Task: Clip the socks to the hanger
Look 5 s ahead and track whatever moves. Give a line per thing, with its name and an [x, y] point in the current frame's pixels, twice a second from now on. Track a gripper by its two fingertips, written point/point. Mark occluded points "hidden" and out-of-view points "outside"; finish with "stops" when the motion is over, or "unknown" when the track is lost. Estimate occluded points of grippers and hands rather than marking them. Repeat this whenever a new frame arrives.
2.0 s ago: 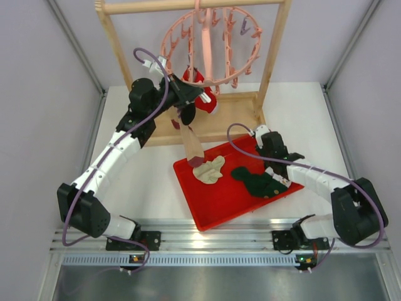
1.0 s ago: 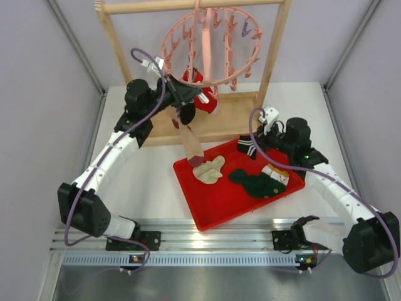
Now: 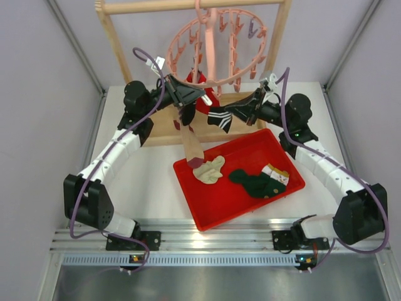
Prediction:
black sock with white stripes: [220, 119] [217, 118] [216, 115] [216, 112] [215, 111] [214, 111] [212, 107] [201, 111] [200, 111] [198, 107] [193, 111]
robot's left gripper: [205, 92]/[205, 92] [205, 92]/[205, 92] [205, 92]/[205, 92] [205, 92]/[205, 92] [206, 97]/[208, 96] [195, 91]/[196, 90] [185, 85]/[187, 84] [177, 76]/[179, 75] [175, 73]/[177, 72] [175, 74]/[178, 72] [171, 76]/[174, 75]
robot's right gripper: [225, 107]/[225, 106] [222, 105]/[222, 104] [220, 103]/[220, 103] [220, 96]/[220, 96] [218, 97]/[218, 96] [215, 108]/[218, 101] [226, 111]/[235, 99] [232, 105]/[243, 92] [225, 101]/[236, 88] [221, 100]/[230, 86] [223, 113]/[232, 102]

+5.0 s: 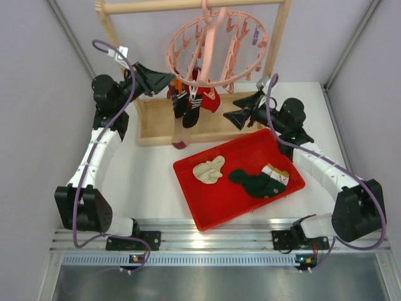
black sock with white stripes: [192, 110] [200, 116] [204, 115] [199, 114] [195, 113] [192, 115] [189, 116] [187, 116] [189, 115] [192, 115] [188, 114]
robot's left gripper: [171, 75]/[174, 75] [185, 89]/[191, 94] [204, 93]/[212, 100] [202, 90]/[212, 96] [199, 94]/[208, 95] [202, 95]/[207, 94] [202, 90]/[202, 90] [203, 91]/[203, 91] [205, 91]/[205, 91] [206, 91]/[206, 91] [203, 97]/[210, 96]
robot's right gripper: [224, 113]/[233, 102] [213, 108]/[223, 95] [212, 101]/[220, 90] [212, 96]/[215, 92] [209, 99]/[213, 96] [211, 100]/[214, 97] [208, 104]/[214, 97] [206, 104]/[211, 96] [206, 102]/[213, 94] [207, 98]/[209, 95] [205, 96]/[206, 94]

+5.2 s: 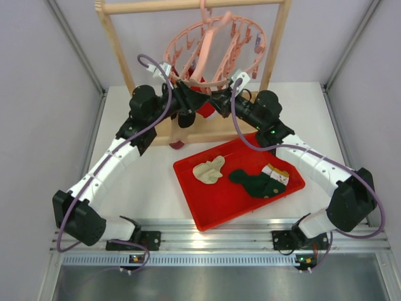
green sock with snowman cuff: [259, 181] [259, 181] [259, 181] [259, 181] [259, 181] [259, 181] [259, 181] [259, 181] [259, 181] [251, 177] [244, 176]
green sock with snowman cuff: [268, 185] [268, 185] [268, 185] [268, 185] [268, 185] [268, 185] [268, 185] [268, 185] [268, 185] [265, 181] [261, 177]
robot's left gripper: [203, 96]/[210, 96] [199, 91]/[208, 89] [203, 91]/[212, 89] [204, 90]/[212, 88] [204, 88]/[213, 86] [207, 86]/[209, 86] [205, 86]/[207, 86] stops
robot's right gripper: [205, 95]/[207, 94] [205, 96]/[206, 94] [205, 95]/[206, 94] [206, 94]/[208, 93] [206, 94]/[207, 93] [205, 96]/[208, 92] [224, 131]/[238, 113] [258, 163]/[267, 157] [262, 170]/[270, 165] [256, 164]/[257, 164] [243, 153]/[244, 153]

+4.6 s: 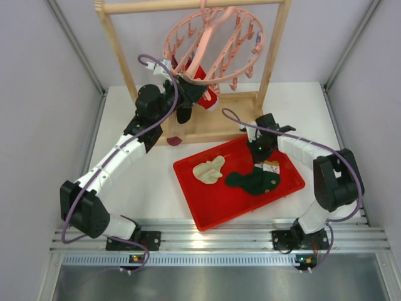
green sock with snowman cuff: [249, 176] [243, 176] [241, 175] [241, 174] [241, 172] [236, 148] [227, 135] [222, 131] [220, 129] [218, 126] [217, 123]
robot's right gripper: [254, 162]/[255, 162] [243, 158]/[243, 158] [239, 164]/[244, 154] [248, 155]/[259, 149] [250, 157]/[255, 156] [243, 137]/[243, 136] [225, 116]/[225, 115] [220, 112]/[220, 112] [217, 109]/[217, 109] [216, 107]/[216, 106] [214, 104]/[214, 103]

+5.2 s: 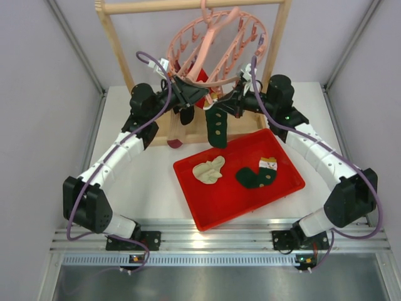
black sock with white stripes: [187, 111] [187, 114] [181, 103] [183, 104] [183, 105] [182, 107] [180, 107] [180, 107] [182, 107] [183, 108] hidden
green sock with snowman cuff: [216, 123] [216, 123] [203, 119] [203, 123] [199, 126] [191, 120] [191, 121] [193, 124] [195, 125] [198, 126] [191, 112]
robot's left gripper: [207, 90]/[208, 90] [202, 89]/[207, 88] [198, 87]/[200, 86] [197, 87]/[199, 86] [196, 87]/[198, 86] [181, 88]/[187, 88] [195, 89]/[205, 95] [204, 92]/[215, 96] [204, 89]/[216, 90] [210, 88]/[214, 88] [210, 88]/[212, 88]
robot's right gripper: [213, 103]/[214, 103] [213, 104]/[213, 103] [212, 113]/[220, 101] [209, 100]/[216, 89] [208, 93]/[209, 91] [210, 94]/[211, 93] [209, 96]/[210, 95] [209, 96]/[210, 95] [210, 96]/[211, 95] [211, 96]/[212, 95] [216, 121]/[223, 111]

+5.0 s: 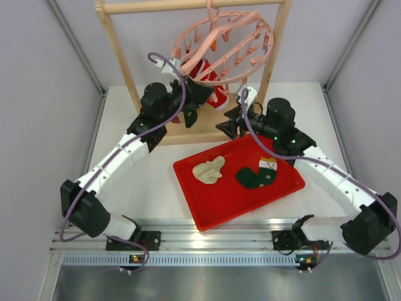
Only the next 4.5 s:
green sock with snowman cuff: [190, 111] [195, 122] [192, 114] [190, 113] [191, 116] [193, 117] [192, 118] [194, 119] [193, 117] [191, 120]
green sock with snowman cuff: [259, 175] [259, 175] [259, 175] [256, 172] [243, 143] [229, 131] [223, 123] [222, 116] [220, 115] [213, 121]
robot's left gripper: [210, 88]/[212, 88] [210, 88]/[212, 88] [210, 87]/[212, 87] [207, 87]/[209, 87] [207, 88]/[209, 88] [210, 89]/[212, 89] [212, 90]/[214, 90] [213, 90]/[214, 90] [206, 89]/[215, 89] [175, 92]/[188, 94]
robot's right gripper: [217, 124]/[224, 113] [254, 157]/[264, 150] [264, 167]/[277, 166] [267, 165]/[268, 165] [250, 126]/[251, 125] [227, 121]/[227, 121] [222, 112]/[222, 111] [221, 105]/[221, 105] [219, 104]/[219, 103] [215, 113]/[225, 100]

